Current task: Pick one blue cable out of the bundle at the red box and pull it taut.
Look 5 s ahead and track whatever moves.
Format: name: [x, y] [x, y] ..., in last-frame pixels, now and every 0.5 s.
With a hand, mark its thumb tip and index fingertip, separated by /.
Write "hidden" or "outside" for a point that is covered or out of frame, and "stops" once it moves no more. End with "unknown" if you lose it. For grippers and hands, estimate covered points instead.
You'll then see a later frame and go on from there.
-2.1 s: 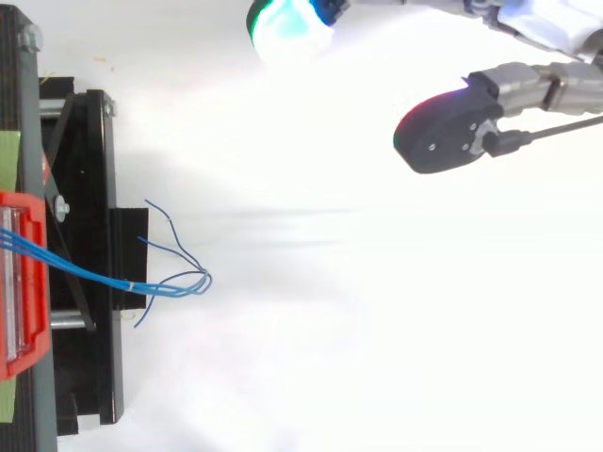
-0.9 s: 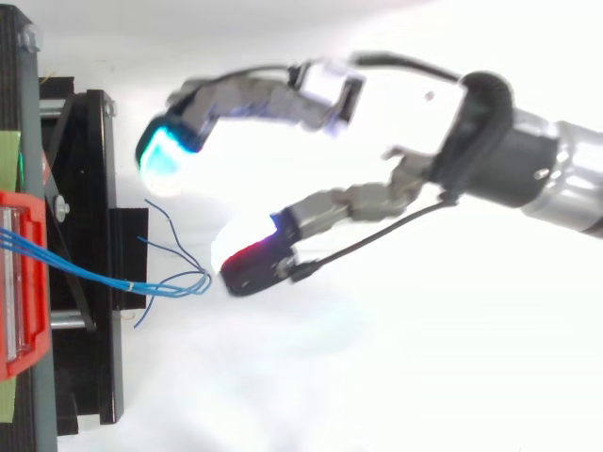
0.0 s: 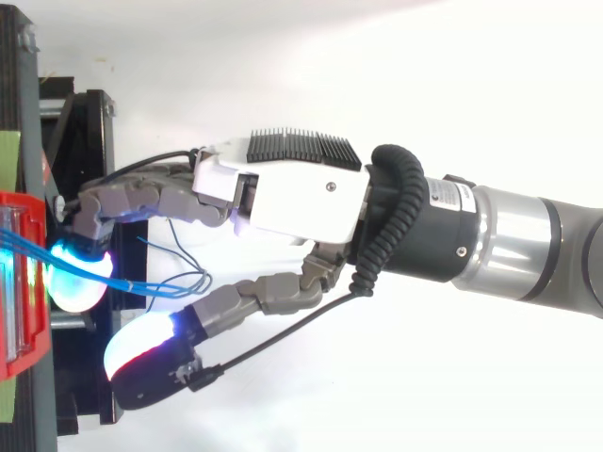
blue cable: [130, 284] [130, 283] [133, 287] [136, 291] [139, 295] [144, 295] [146, 300] [147, 303] [151, 302] [148, 308] [147, 311]
blue cable: [138, 286] [138, 286] [142, 291] [146, 296] [150, 301] [153, 300] [154, 306] [155, 310] [158, 307] [156, 315] [154, 319]
blue cable: [127, 287] [127, 286] [131, 292] [135, 297] [139, 302] [142, 302] [144, 307] [145, 310] [148, 308] [145, 315] [144, 319]
robot hand: [107, 374]/[75, 312] [123, 320]/[115, 291] [132, 325]/[121, 300] [141, 330]/[127, 310] [150, 335]/[133, 319] [148, 349]/[143, 322] [152, 361]/[152, 331] [150, 365]/[153, 336] [136, 354]/[151, 335] [153, 376]/[153, 341] [151, 382]/[152, 343]

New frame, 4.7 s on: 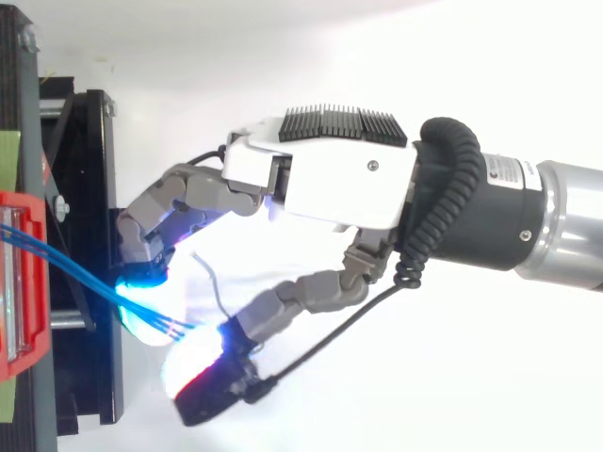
blue cable: [145, 311] [148, 312] [149, 311] [144, 312] [145, 313] [145, 313] [142, 316] [143, 321] [143, 321] [142, 319] [141, 326]
blue cable: [153, 319] [155, 319] [155, 318] [151, 321] [152, 320] [153, 321] [149, 326] [150, 331] [151, 331] [149, 332] [146, 340]
blue cable: [142, 318] [145, 319] [145, 318] [141, 318] [141, 317] [142, 318] [138, 325] [139, 328] [140, 329] [139, 329] [135, 336]
robot hand: [166, 390]/[154, 345] [142, 377]/[150, 342] [137, 369]/[150, 340] [159, 386]/[155, 344] [149, 379]/[154, 343] [140, 374]/[153, 343] [157, 393]/[155, 352] [144, 392]/[151, 355] [142, 388]/[152, 355] [152, 394]/[158, 360] [154, 397]/[147, 366]

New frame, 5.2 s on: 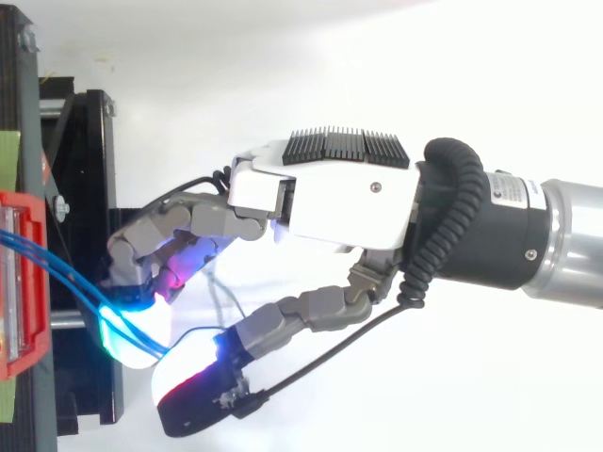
blue cable: [140, 331] [141, 332] [141, 334] [143, 334] [145, 332] [149, 331] [154, 331] [153, 327] [154, 324] stops
blue cable: [144, 344] [145, 344] [144, 344] [145, 342] [147, 340] [149, 338] [150, 335] [150, 333] [150, 328] stops
robot hand: [154, 395]/[138, 368] [162, 393]/[140, 368] [156, 392]/[140, 369] [155, 395]/[141, 371] [164, 401]/[146, 371] [170, 400]/[150, 370] [172, 392]/[154, 366] [164, 393]/[156, 366] [153, 382]/[160, 363] [153, 378]/[162, 361] [152, 373]/[163, 358]

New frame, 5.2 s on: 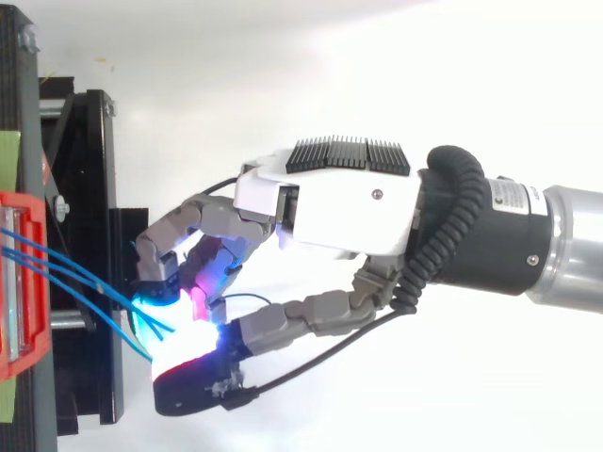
blue cable: [155, 322] [155, 320] [158, 320] [164, 326] [162, 325] [162, 321] [161, 312] [166, 303] [175, 293] [181, 286] [182, 273]
blue cable: [149, 323] [146, 320] [143, 320] [136, 327] [127, 321] [122, 315] [119, 317] [119, 314] [121, 307] stops
blue cable: [132, 345] [129, 341] [124, 340] [116, 338] [113, 325] [109, 325] [108, 325] [107, 322] [107, 316] stops
robot hand: [152, 371]/[164, 357] [149, 366]/[164, 356] [152, 370]/[167, 358] [158, 390]/[172, 364] [147, 388]/[168, 368] [153, 392]/[166, 367] [143, 380]/[155, 360] [153, 367]/[163, 351] [174, 353]/[185, 341] [185, 356]/[196, 346] [179, 325]/[193, 323]

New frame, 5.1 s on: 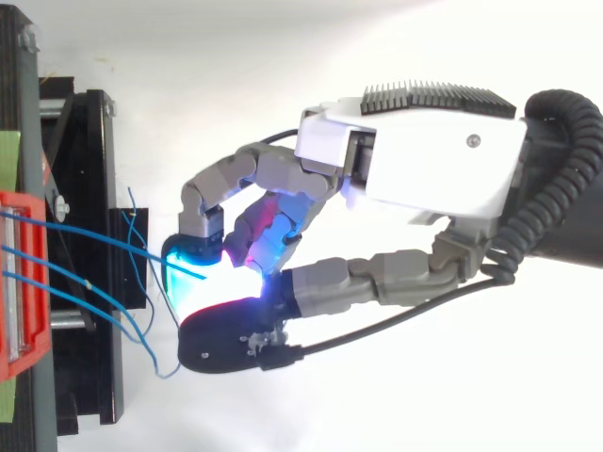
blue cable: [183, 270] [193, 266] [197, 248] [199, 249] [202, 249] [203, 254] [202, 268] [201, 282] [199, 292] [199, 307] [199, 321]
blue cable: [119, 305] [119, 305] [119, 305] [119, 305] [119, 305] [118, 306] [116, 309] [115, 312] [114, 314] stops
blue cable: [104, 315] [105, 315] [105, 315] [105, 315] [105, 315] [104, 315] [103, 318] [102, 320] [102, 321] [101, 324] [100, 327]
robot hand: [178, 319]/[192, 318] [184, 312]/[192, 310] [175, 300]/[201, 294] [190, 301]/[206, 295] [193, 296]/[198, 287] [195, 303]/[195, 288] [195, 326]/[202, 305] [195, 349]/[208, 322] [191, 329]/[213, 327] [191, 340]/[210, 339] [191, 357]/[207, 352]

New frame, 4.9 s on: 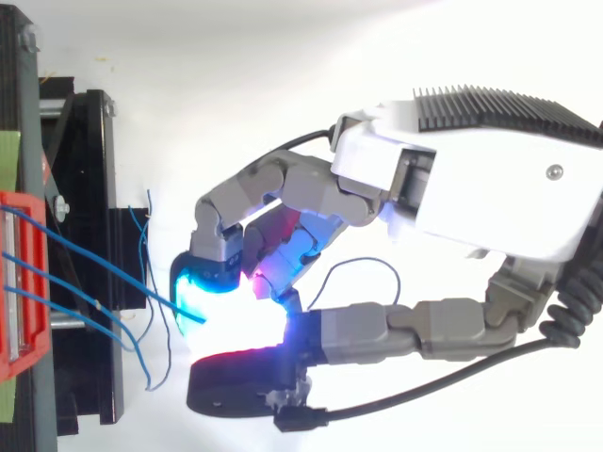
blue cable: [199, 319] [199, 327] [202, 332] [205, 327] [206, 329] [208, 333] [210, 336] [211, 336] [211, 338] [211, 342] [210, 348]
blue cable: [112, 316] [112, 319] [112, 322] [112, 321] [112, 317] [112, 319] [111, 324] [109, 330] [108, 332] [107, 336] [106, 341]
blue cable: [100, 327] [100, 329] [100, 333] [100, 336] [100, 336] [100, 336] [99, 338] [98, 341] [97, 342] [97, 344] [96, 348]
robot hand: [191, 355]/[207, 350] [194, 367]/[208, 356] [214, 386]/[218, 355] [239, 398]/[225, 353] [231, 399]/[225, 353] [229, 417]/[228, 358] [220, 406]/[232, 365] [207, 383]/[235, 369] [210, 389]/[237, 371] [211, 394]/[240, 377] [214, 401]/[243, 385]

